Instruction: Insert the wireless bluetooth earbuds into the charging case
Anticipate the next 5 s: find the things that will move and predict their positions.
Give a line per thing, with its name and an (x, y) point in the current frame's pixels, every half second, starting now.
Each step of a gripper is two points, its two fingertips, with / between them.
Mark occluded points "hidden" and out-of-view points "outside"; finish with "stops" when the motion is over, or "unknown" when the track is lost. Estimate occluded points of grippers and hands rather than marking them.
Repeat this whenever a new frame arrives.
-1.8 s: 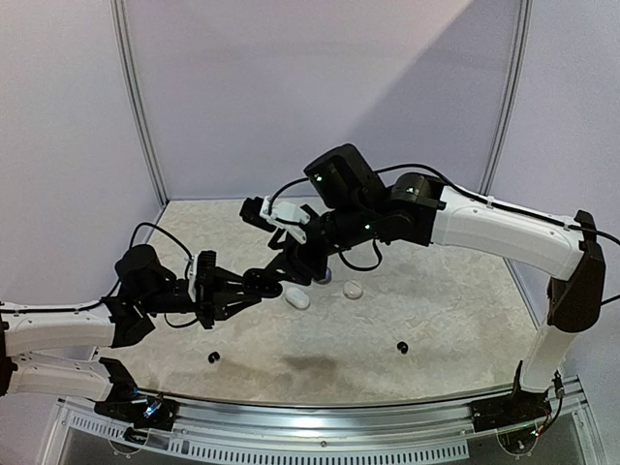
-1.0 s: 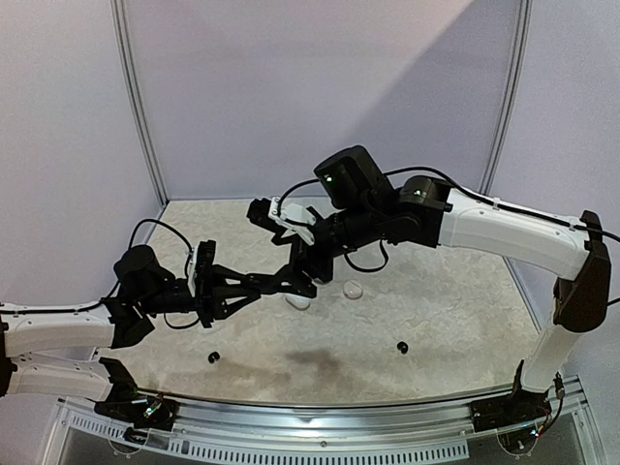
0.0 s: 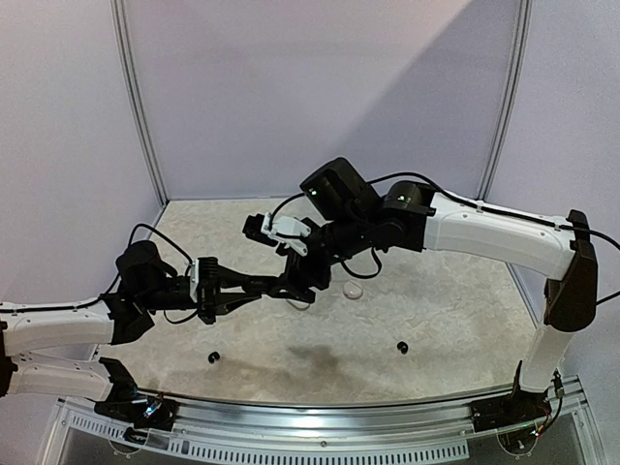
black charging case: (263, 285) (263, 286) (263, 283) (262, 280) (262, 275) (262, 273) (261, 272) (261, 272) (260, 272) (260, 272) (259, 280)
black earbud: (402, 347) (402, 347) (402, 347) (402, 347) (402, 347) (402, 347) (401, 347) (401, 347) (399, 347) (394, 343) (330, 291)
robot's right gripper: (271, 292)/(280, 251) (271, 291)/(280, 252) (267, 278)/(278, 241) (267, 275)/(277, 240) (261, 276)/(270, 239) (350, 223)/(368, 214) (414, 315)/(428, 311) (403, 341)/(414, 339) (395, 343)/(401, 343) (397, 343)/(399, 343) (335, 255)/(336, 253)

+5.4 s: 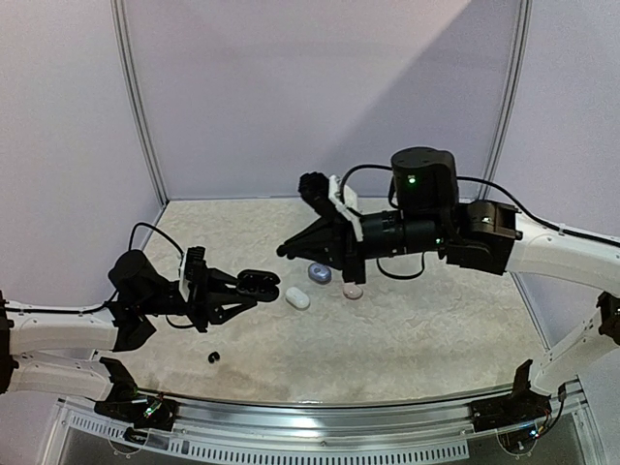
black charging case: (259, 286) (259, 287) (259, 288) (260, 289) (259, 285) (251, 268) (212, 239) (171, 221) stops
black earbud: (282, 251) (273, 263) (264, 276) (255, 288) (255, 286) hidden hidden hidden hidden hidden hidden
robot's left gripper: (256, 287)/(255, 300) (258, 291)/(257, 303) (258, 290)/(257, 303) (258, 290)/(257, 302) (258, 289)/(257, 301) (253, 274)/(254, 285) (213, 245)/(218, 250) (165, 228)/(172, 230) stops
robot's right gripper: (287, 251)/(287, 248) (266, 287)/(265, 285) (268, 290)/(268, 288) (268, 291)/(268, 288) (268, 293)/(268, 282) (267, 277)/(268, 256) (252, 231)/(263, 210) (217, 311)/(229, 288) (209, 367)/(213, 340) (212, 361)/(213, 348) (213, 361)/(213, 350)

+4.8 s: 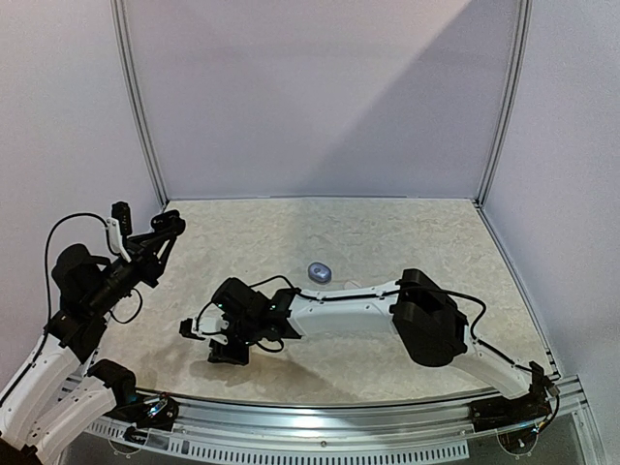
black charging case: (168, 224) (169, 224) (170, 225) (182, 231) (186, 234) stops
black earbud: (214, 357) (218, 357) (249, 356) (308, 356) (318, 357) (320, 357) (319, 357) (318, 359) stops
robot's left gripper: (167, 233)/(174, 235) (168, 232)/(175, 235) (169, 233)/(175, 236) (182, 241)/(187, 245) stops
robot's right gripper: (213, 362)/(213, 348) (214, 360)/(215, 352) (250, 356)/(252, 348) (312, 357)/(317, 349) (318, 365)/(330, 346) (317, 330)/(322, 323) (324, 353)/(328, 345) (321, 353)/(325, 345) (314, 354)/(319, 344) (313, 363)/(317, 354) (313, 363)/(314, 361)

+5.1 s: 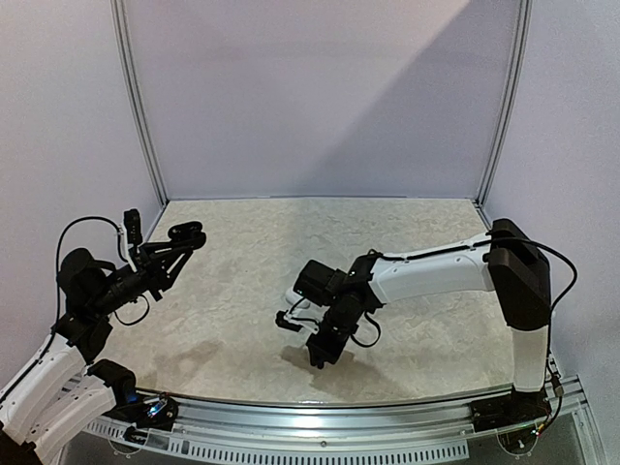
black charging case: (187, 235) (210, 263) (227, 290) (227, 298) (227, 295) (227, 294) (227, 294) (234, 290) (241, 288) (241, 288) (242, 299)
black earbud: (319, 364) (284, 290) hidden hidden hidden hidden hidden hidden hidden hidden hidden
robot's left gripper: (186, 243)/(190, 248) (205, 263)/(207, 270) (236, 297)/(235, 311) (240, 301)/(238, 315) (241, 297)/(240, 310) (241, 295)/(240, 308) (241, 296)/(240, 309) (240, 291)/(240, 304) (237, 283)/(239, 297) (237, 283)/(240, 297) (239, 297)/(239, 310)
robot's right gripper: (314, 362)/(314, 361) (292, 299)/(292, 298) (222, 277)/(223, 275) (226, 298)/(226, 296) (228, 293)/(228, 291) (230, 292)/(230, 290) (230, 297)/(230, 283) (224, 297)/(224, 276) (243, 244)/(250, 231) (258, 276)/(271, 247) (251, 309)/(255, 281)

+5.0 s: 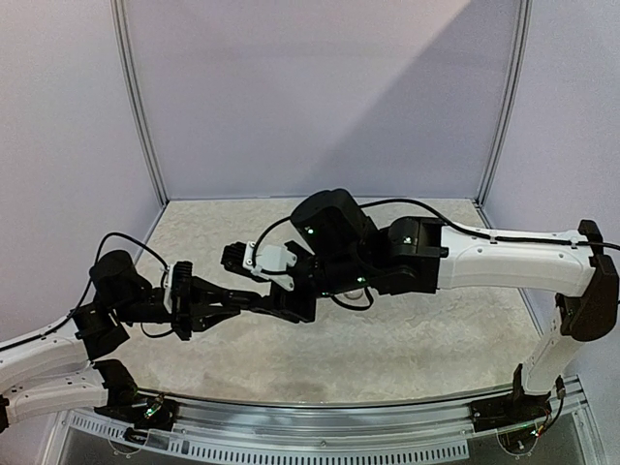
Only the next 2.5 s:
black charging case: (242, 299) (256, 292) (317, 268) (327, 307) stops
robot's left gripper: (239, 296)/(239, 310) (239, 287)/(239, 314) (228, 264)/(241, 306) (222, 258)/(240, 296) (217, 254)/(238, 290) (150, 229)/(184, 239)
robot's right gripper: (251, 308)/(255, 279) (252, 305)/(253, 293) (322, 287)/(328, 285) (326, 311)/(333, 311) (321, 294)/(353, 293) (430, 223)/(462, 231)

